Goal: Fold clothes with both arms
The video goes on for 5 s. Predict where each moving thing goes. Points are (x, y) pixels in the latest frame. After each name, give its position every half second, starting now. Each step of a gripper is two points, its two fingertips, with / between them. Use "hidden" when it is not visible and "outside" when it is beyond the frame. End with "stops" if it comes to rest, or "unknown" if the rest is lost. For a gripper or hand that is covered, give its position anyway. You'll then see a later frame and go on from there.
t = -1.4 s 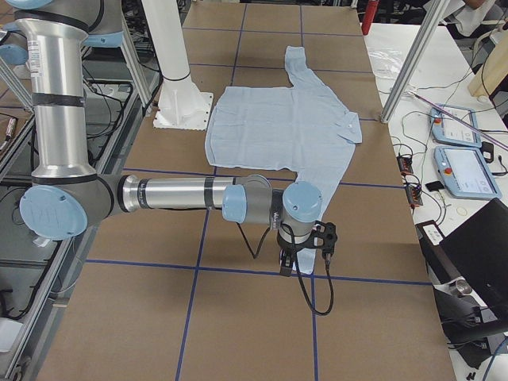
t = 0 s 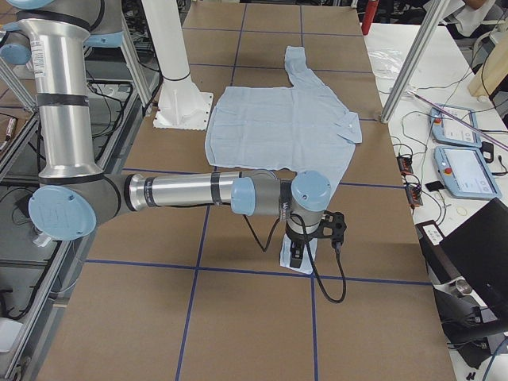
robot's right gripper: (296, 234)/(293, 262) (302, 231)/(303, 258) (305, 241)/(307, 265) (299, 247)/(300, 271) (294, 250)/(296, 273) (292, 255)/(292, 273) (290, 259)/(291, 269) (291, 259)/(292, 265) (298, 254)/(298, 255) (311, 223)/(311, 224) (328, 154)/(328, 154)

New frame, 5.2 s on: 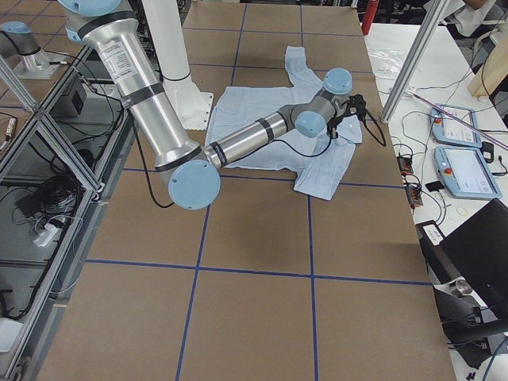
robot's left gripper: outside/(299, 5) outside/(299, 6) outside/(299, 5) outside/(299, 5) outside/(302, 6) (301, 17)/(301, 24) (295, 34)/(295, 40) (296, 41)/(296, 47) (299, 44)/(299, 49) stops
robot's right gripper: (329, 133)/(329, 134) (322, 95)/(322, 95) (315, 95)/(315, 96) (316, 88)/(318, 93) (313, 78)/(317, 91) (310, 84)/(312, 96) (313, 101)/(315, 114) (312, 106)/(315, 119) stops

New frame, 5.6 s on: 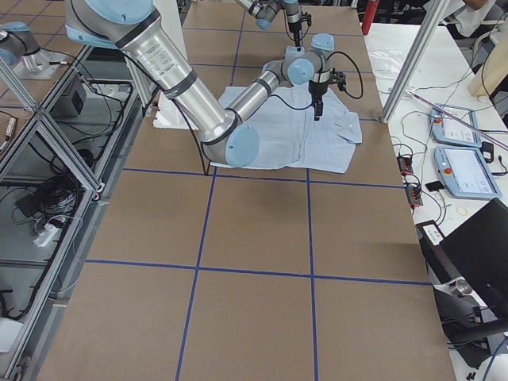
robot's left gripper: (298, 48)/(298, 51) (298, 48)/(298, 51) (298, 48)/(298, 51) (298, 48)/(298, 51) (299, 48)/(299, 49) (299, 47)/(299, 47) (307, 47)/(307, 47) (311, 59)/(311, 59) (310, 64)/(310, 64) (312, 67)/(312, 67) (316, 63)/(316, 63)
robot's right gripper: (313, 107)/(316, 120) (314, 107)/(316, 120) (314, 108)/(317, 122) (314, 110)/(317, 123) (314, 110)/(317, 124) (313, 112)/(315, 126) (313, 119)/(316, 133) (315, 142)/(321, 157) (316, 164)/(323, 181) (314, 170)/(322, 187) (314, 171)/(322, 188)

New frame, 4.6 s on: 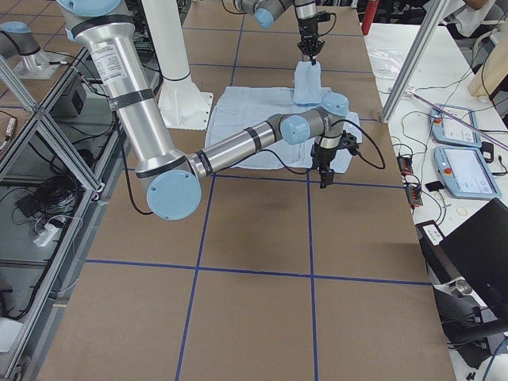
robot's left gripper: (313, 66)/(313, 66) (317, 62)/(317, 62) (319, 65)/(319, 65) (314, 85)/(314, 85) (304, 115)/(304, 115) (293, 128)/(300, 128) (286, 124)/(299, 124) (273, 99)/(280, 104) (265, 77)/(269, 83) (261, 70)/(262, 76) (260, 70)/(261, 77)
robot's right gripper: (314, 170)/(322, 187) (314, 171)/(322, 188) (314, 171)/(322, 188) (314, 171)/(321, 188) (313, 169)/(320, 187) (313, 165)/(321, 183) (313, 161)/(320, 179) (298, 147)/(302, 165) (260, 135)/(260, 151) (232, 140)/(229, 155) (226, 149)/(221, 164)

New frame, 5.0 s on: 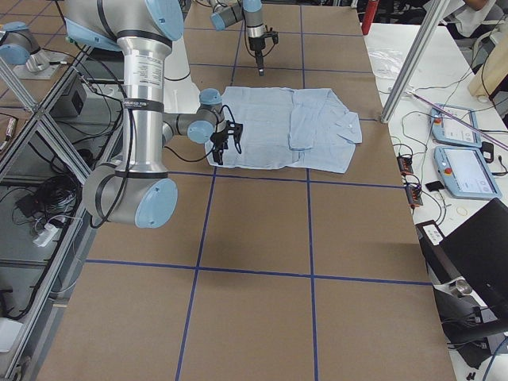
robot's left gripper: (260, 70)/(261, 77) (260, 70)/(261, 77) (260, 70)/(261, 77) (260, 70)/(261, 77) (260, 70)/(261, 77) (260, 70)/(262, 76) (260, 70)/(261, 76) (260, 69)/(262, 76) (255, 71)/(257, 78) (231, 82)/(235, 89) (225, 85)/(228, 92)
robot's right gripper: (226, 150)/(221, 164) (222, 155)/(218, 169) (218, 158)/(214, 169) (216, 162)/(212, 171) (214, 162)/(212, 170) (214, 165)/(212, 170) (214, 166)/(213, 169) (214, 163)/(214, 164) (216, 155)/(216, 155) (219, 154)/(219, 154) (220, 152)/(220, 152)

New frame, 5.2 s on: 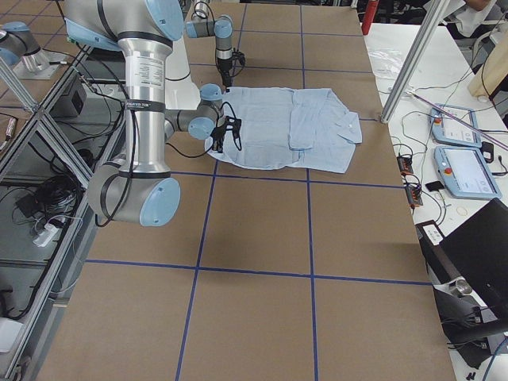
light blue long-sleeved shirt: (283, 129) (283, 129) (283, 129) (283, 129) (283, 129) (284, 129) (286, 129) (287, 129) (288, 129) (291, 129) (294, 129)
robot's left gripper: (225, 86)/(228, 93) (225, 87)/(227, 93) (226, 88)/(228, 93) (226, 89)/(228, 92) (228, 90)/(228, 91) (229, 89)/(229, 89) (234, 87)/(234, 87) (235, 86)/(235, 86) (235, 85)/(235, 85) (236, 84)/(236, 84) (249, 77)/(249, 78)
robot's right gripper: (221, 152)/(221, 152) (221, 152)/(221, 153) (221, 153)/(221, 153) (222, 154)/(221, 154) (222, 154)/(222, 154) (226, 151)/(226, 151) (233, 149)/(233, 149) (236, 150)/(236, 150) (237, 149)/(237, 149) (240, 147)/(240, 147) (255, 141)/(255, 141)

